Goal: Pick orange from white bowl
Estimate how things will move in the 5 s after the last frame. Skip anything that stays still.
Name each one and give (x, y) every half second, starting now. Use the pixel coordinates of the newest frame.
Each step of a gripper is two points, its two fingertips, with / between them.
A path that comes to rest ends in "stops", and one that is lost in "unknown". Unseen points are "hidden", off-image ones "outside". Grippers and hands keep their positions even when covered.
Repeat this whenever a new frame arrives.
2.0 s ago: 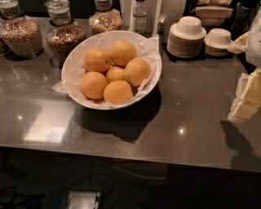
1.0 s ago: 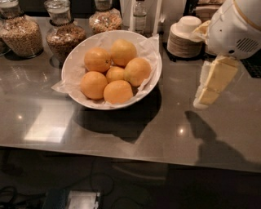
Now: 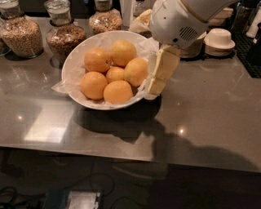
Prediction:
robot gripper: (149, 97)/(130, 29) (129, 88)/(116, 22) (100, 67)/(95, 7) (100, 66)/(100, 10) (100, 64)/(104, 12) (111, 74)/(122, 27) (114, 78)/(130, 33) (113, 75)/(130, 30) (111, 68)/(130, 22) (109, 71)/(128, 26) (103, 82)/(124, 35)

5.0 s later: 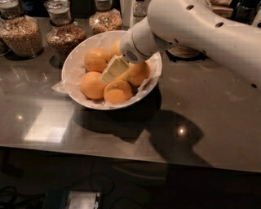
robot gripper: (103, 82)/(124, 35) (99, 72)/(120, 29) (98, 69)/(119, 27) (99, 75)/(122, 34) (100, 75)/(122, 39) (102, 73)/(122, 41) (104, 71)/(122, 44) (104, 71)/(122, 44) (104, 71)/(122, 44) (104, 70)/(122, 44) (106, 70)/(122, 44)

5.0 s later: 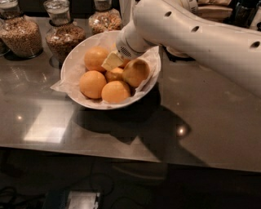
yellowish orange: (123, 54) (124, 55) (127, 55) (128, 55) (128, 55) (128, 56) (129, 57) (125, 51) (121, 56) stops
robot gripper: (106, 70)/(122, 44) (108, 69)/(123, 44) (115, 68)/(128, 46) (115, 67)/(129, 46) (115, 67)/(129, 46) (116, 67)/(130, 46) (119, 67)/(133, 48) (120, 64)/(135, 44) (131, 61)/(135, 56) (132, 64)/(136, 58) (127, 73)/(142, 50)

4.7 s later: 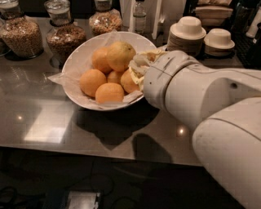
robot gripper: (131, 64)/(135, 58) (124, 77)/(146, 46) (118, 90)/(156, 34) (114, 100)/(165, 24) (113, 95)/(161, 14) (112, 85)/(150, 4) (113, 74)/(135, 2) (117, 74)/(137, 3) (113, 75)/(131, 9) (109, 77)/(125, 15) (112, 81)/(126, 17)

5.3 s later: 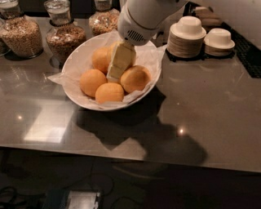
robot gripper: (112, 80)/(127, 18) (111, 78)/(128, 24) (108, 79)/(125, 29) (106, 81)/(124, 33) (106, 82)/(124, 36) (108, 78)/(123, 40) (111, 73)/(123, 44) (112, 73)/(124, 45) (113, 72)/(126, 45) stops

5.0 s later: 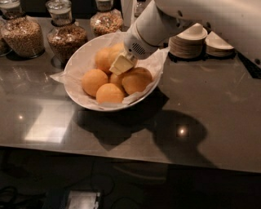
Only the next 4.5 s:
yellowish orange: (123, 58) (122, 58) (122, 57) (122, 56) (120, 56) (127, 53) (139, 57) (126, 63) (121, 64) (121, 64)
robot gripper: (114, 73)/(128, 45) (113, 73)/(128, 46) (113, 72)/(128, 45) (112, 72)/(128, 44) (111, 72)/(127, 43) (116, 72)/(134, 38) (126, 78)/(144, 38) (112, 87)/(129, 39) (107, 91)/(123, 38) (106, 91)/(122, 37)

